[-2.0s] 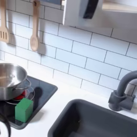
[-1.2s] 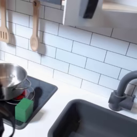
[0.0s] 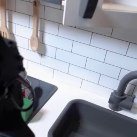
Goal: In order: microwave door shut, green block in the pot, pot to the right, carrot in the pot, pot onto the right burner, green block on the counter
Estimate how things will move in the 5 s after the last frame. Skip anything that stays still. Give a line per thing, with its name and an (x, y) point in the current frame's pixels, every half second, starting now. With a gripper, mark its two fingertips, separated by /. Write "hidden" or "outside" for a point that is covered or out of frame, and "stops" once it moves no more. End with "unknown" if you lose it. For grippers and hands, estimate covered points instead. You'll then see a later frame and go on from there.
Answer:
white microwave door: (100, 13) (100, 13) (100, 13) (100, 13) (100, 13) (101, 12) (102, 11) (102, 10) (103, 9) (104, 8) (104, 7)
gripper: outside (8, 132)/outside (22, 121)/(49, 136) (34, 113)/(60, 128) (50, 100)/(76, 113) (65, 90)/(90, 101) (68, 86)/(93, 96) (69, 77)/(94, 85) (73, 67)/(97, 74) (76, 61)/(99, 66) (78, 56)/(100, 60)

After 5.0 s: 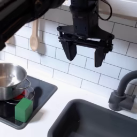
gripper: (78, 56)/(100, 60) (79, 52)/(101, 56) (79, 49)/(100, 53) (80, 48)/(101, 51) (62, 57)/(83, 61) (44, 63)/(65, 69) (28, 74)/(49, 81) (21, 81)/(41, 88) (15, 88)/(35, 95) (13, 93)/(31, 100) (10, 98)/(28, 105)

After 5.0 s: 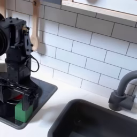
green block: (24, 110) (24, 110) (24, 110) (24, 110) (24, 110) (24, 110) (24, 111) (23, 102) (18, 80) (5, 72) (1, 75)
gripper: (10, 98)/(28, 105) (11, 101)/(28, 107) (12, 102)/(29, 109) (11, 102)/(29, 109) (16, 107)/(33, 115) (17, 108)/(34, 116) (21, 111)/(31, 115) (21, 105)/(30, 109) (18, 82)/(27, 85) (6, 70)/(14, 73) outside/(7, 73)

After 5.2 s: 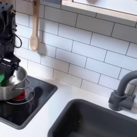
green block: (1, 77) (2, 79) (4, 82) (8, 86) (15, 91) (25, 96) (27, 97) stops
steel pot: (7, 81) (8, 82) (9, 84) (12, 87) (18, 92) (26, 100) (28, 101) stops
gripper: outside/(8, 74) outside/(11, 80) outside/(13, 89) (4, 88)/(19, 94) (10, 94)/(26, 101) (21, 101)/(37, 108) (20, 95)/(37, 103) (8, 75)/(25, 82) outside/(7, 74) outside outside

